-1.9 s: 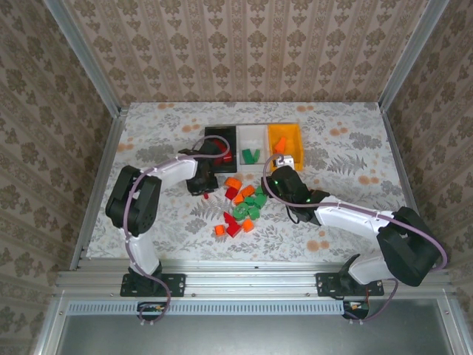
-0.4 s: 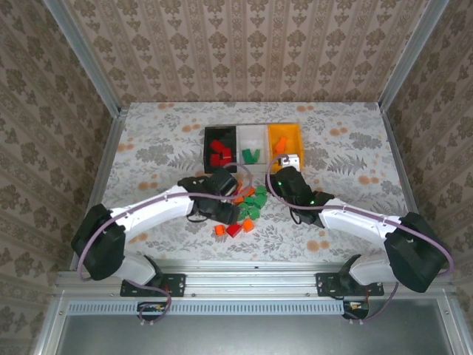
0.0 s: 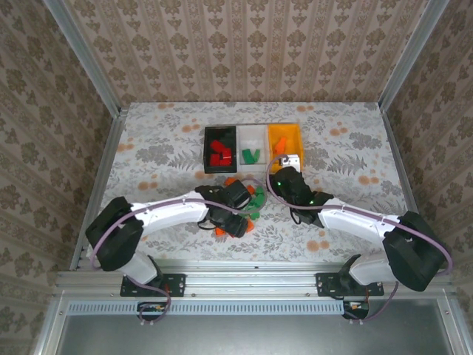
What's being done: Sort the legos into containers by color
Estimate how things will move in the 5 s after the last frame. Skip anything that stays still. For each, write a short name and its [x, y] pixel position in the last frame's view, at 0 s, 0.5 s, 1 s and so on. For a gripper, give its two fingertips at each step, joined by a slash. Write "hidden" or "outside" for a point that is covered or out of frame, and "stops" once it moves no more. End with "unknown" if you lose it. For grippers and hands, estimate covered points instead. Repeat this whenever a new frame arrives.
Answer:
red square lego: [234, 229] hidden hidden hidden [228, 155] stops
orange square lego: [248, 225] [248, 225] [248, 225] [248, 225] [248, 225] hidden hidden hidden hidden hidden [287, 158]
robot's left gripper: [226, 222]/[240, 230] [233, 228]/[240, 232] [235, 187]/[242, 190] [221, 141]/[228, 141] [207, 131]/[230, 132] [197, 145]/[218, 139] [190, 140]/[206, 128] [191, 138]/[206, 126] [206, 146]/[218, 133] [207, 146]/[219, 133] [190, 143]/[201, 128]
robot's right gripper: [272, 175]/[288, 174] [273, 174]/[289, 173] [273, 174]/[289, 174] [273, 175]/[289, 174] [265, 181]/[282, 178] [243, 228]/[259, 217] [241, 230]/[252, 223] [241, 214]/[248, 210] [273, 138]/[280, 137] [277, 141]/[290, 140] [228, 201]/[241, 194]

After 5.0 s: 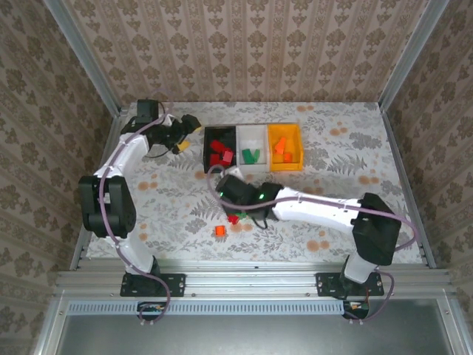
orange square lego: [220, 231] hidden hidden hidden hidden hidden [291, 148] [291, 148] [291, 148] hidden hidden
robot's left gripper: [190, 143]/[201, 128] [186, 143]/[197, 127] [186, 143]/[197, 127] [188, 142]/[199, 127] [222, 153]/[236, 141] [225, 158]/[240, 147] [214, 152]/[227, 139] [203, 144]/[215, 130] [207, 145]/[219, 131] [212, 151]/[224, 137] [211, 150]/[222, 136]
robot's right gripper: [228, 199]/[241, 193] [213, 237]/[230, 230] [211, 230]/[219, 227] [218, 204]/[226, 201] [276, 139]/[284, 140] [279, 145]/[293, 146] [250, 204]/[264, 201] [251, 218]/[261, 214] [254, 207]/[262, 204] [251, 153]/[258, 151] [252, 156]/[265, 153]

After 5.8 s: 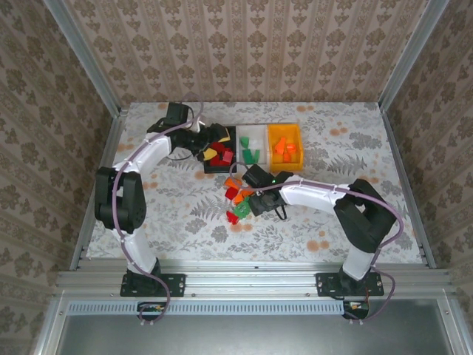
robot's left gripper: [217, 153]/[229, 139] [216, 153]/[228, 140] [212, 151]/[224, 137] [203, 147]/[215, 133] [197, 146]/[209, 131] [201, 146]/[213, 132] [203, 147]/[215, 133] stops
robot's right gripper: [258, 207]/[272, 200] [261, 204]/[272, 199] [261, 199]/[269, 195] [252, 172]/[260, 169] [250, 146]/[261, 142] [246, 158]/[262, 154] [241, 176]/[258, 174] [249, 180]/[260, 179] [252, 180]/[259, 179] [249, 140]/[256, 140] [251, 154]/[266, 151]

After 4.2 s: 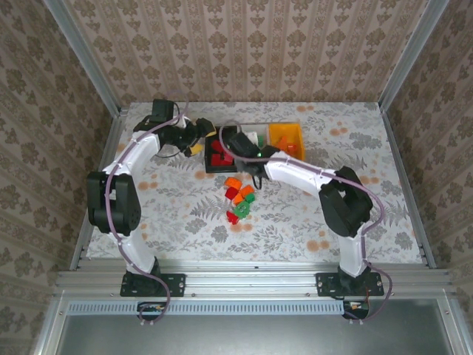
green ring-shaped lego: [241, 210] [241, 210] [241, 210] [241, 210] hidden hidden hidden hidden hidden [252, 149] [252, 149]
red lego brick: [232, 217] [232, 217] [232, 217] [232, 218] [233, 220] [236, 224] stops
robot's left gripper: [203, 147]/[215, 133] [204, 148]/[216, 134] [205, 149]/[218, 135] [208, 149]/[220, 136] [208, 149]/[220, 136] [208, 149]/[220, 136] [210, 150]/[223, 137] [223, 156]/[235, 142] [216, 152]/[226, 137] stops
robot's right gripper: [245, 159]/[253, 159] [249, 145]/[262, 143] [240, 192]/[257, 185] [235, 207]/[255, 202] [242, 210]/[261, 206] [248, 209]/[263, 206] [254, 190]/[264, 187] [251, 140]/[261, 139] [252, 150]/[269, 147] [249, 195]/[264, 189] [241, 194]/[255, 188]

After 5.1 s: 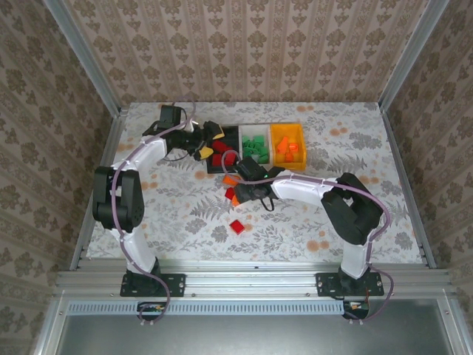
robot's left gripper: [213, 151]/[223, 135] [213, 151]/[223, 135] [213, 151]/[223, 135] [213, 151]/[223, 135] [212, 151]/[223, 136] [211, 158]/[226, 145] [219, 232]/[237, 223] [227, 235]/[241, 226] [231, 234]/[244, 224] [232, 232]/[241, 225] [234, 225]/[242, 220]
robot's right gripper: [241, 194]/[255, 188] [236, 194]/[250, 190] [245, 196]/[255, 194] [248, 177]/[255, 175] [248, 148]/[262, 146] [270, 160]/[287, 159] [286, 169]/[303, 172] [288, 169]/[306, 172] [288, 169]/[305, 173] [293, 169]/[310, 173] [293, 168]/[310, 173]

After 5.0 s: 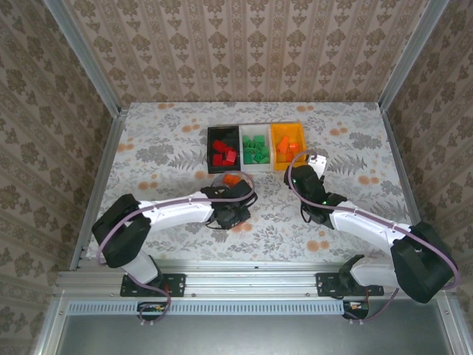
robot's left gripper: [235, 220]/[242, 216] [220, 152]/[229, 147] [217, 145]/[227, 143] [221, 157]/[240, 155] [218, 190]/[237, 194] [222, 187]/[237, 191] [221, 192]/[235, 196] [222, 192]/[232, 195] [225, 189]/[234, 192] [222, 187]/[234, 191] [225, 190]/[232, 192]
robot's right gripper: [293, 168]/[310, 173] [292, 172]/[309, 176] [291, 172]/[307, 176] [289, 172]/[305, 176] [286, 172]/[302, 176] stops

